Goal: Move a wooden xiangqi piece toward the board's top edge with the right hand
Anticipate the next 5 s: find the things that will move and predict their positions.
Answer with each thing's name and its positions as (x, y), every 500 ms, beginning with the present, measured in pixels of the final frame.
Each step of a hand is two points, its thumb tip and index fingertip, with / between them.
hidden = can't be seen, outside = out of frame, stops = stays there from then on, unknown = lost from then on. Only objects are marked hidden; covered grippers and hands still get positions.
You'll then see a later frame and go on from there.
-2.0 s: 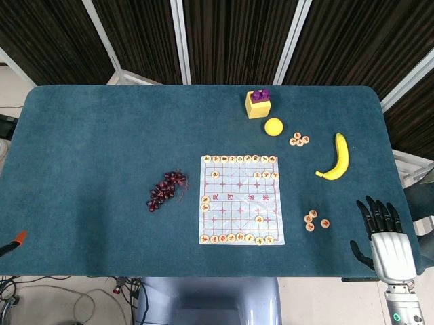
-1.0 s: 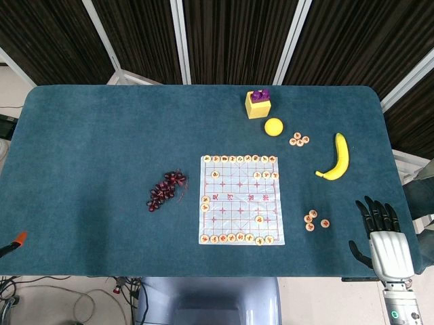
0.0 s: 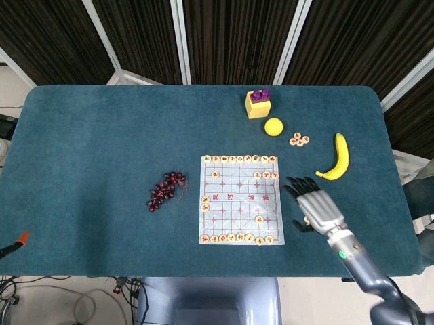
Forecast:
wooden xiangqi piece with red character: (259, 219) (259, 219) (259, 219) (259, 219) (259, 219) (259, 219) (259, 219) (259, 220) (260, 216) (263, 203) (266, 184)
right robot hand: (294, 221)/(283, 186) (256, 223)/(244, 199) (260, 224)/(250, 205) (263, 226)/(255, 209) (262, 227)/(256, 212) (262, 226)/(256, 213) (262, 225)/(257, 214) (261, 225)/(257, 215) (261, 221)/(258, 211) (264, 208)/(260, 198) (267, 190)/(264, 179)

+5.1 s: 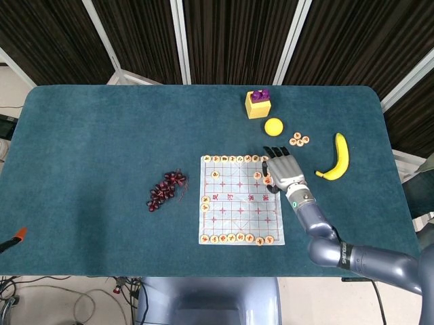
wooden xiangqi piece with red character: (267, 180) (264, 170) (261, 162) (259, 157) stops
right robot hand: (268, 186)/(265, 175) (264, 175)/(261, 165) (262, 166)/(260, 157) (259, 162)/(258, 152) (258, 160)/(256, 150) (259, 160)/(257, 150) (259, 161)/(258, 151) (259, 161)/(258, 152) (258, 162)/(257, 153) (257, 162)/(256, 153) (255, 162)/(253, 149)

